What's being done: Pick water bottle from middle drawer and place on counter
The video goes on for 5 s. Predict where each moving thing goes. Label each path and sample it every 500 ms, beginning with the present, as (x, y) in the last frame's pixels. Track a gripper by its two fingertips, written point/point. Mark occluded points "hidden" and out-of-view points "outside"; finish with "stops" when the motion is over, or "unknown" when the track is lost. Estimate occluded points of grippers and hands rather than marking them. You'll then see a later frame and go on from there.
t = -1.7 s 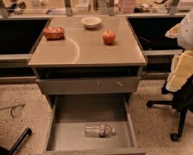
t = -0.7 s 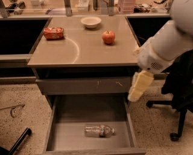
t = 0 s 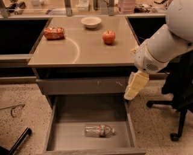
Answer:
robot gripper with yellow fingers: (127, 98)/(131, 51) (117, 108)/(122, 65) (108, 119)/(112, 79) (101, 127)/(106, 90) (101, 133)/(106, 98) (100, 140)/(105, 107) (97, 138)/(104, 108) (95, 134)/(103, 106) (96, 134)/(105, 107) (98, 138)/(108, 112) (97, 136)/(106, 115)

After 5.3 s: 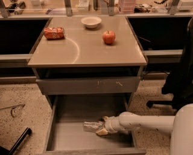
clear plastic water bottle: (98, 127) (94, 122) (88, 120) (88, 118) (87, 116) (74, 107) (66, 95) (65, 93) (64, 78) (65, 60) (72, 50)
robot gripper with yellow fingers: (97, 133)/(103, 118) (94, 129)/(100, 117) (89, 129)/(94, 117) (90, 126)/(95, 113) (89, 124)/(94, 111) (77, 116)/(82, 101) (70, 105)/(75, 89) (70, 103)/(75, 86) (68, 87)/(74, 71) (69, 69)/(75, 54) (76, 59)/(81, 48)

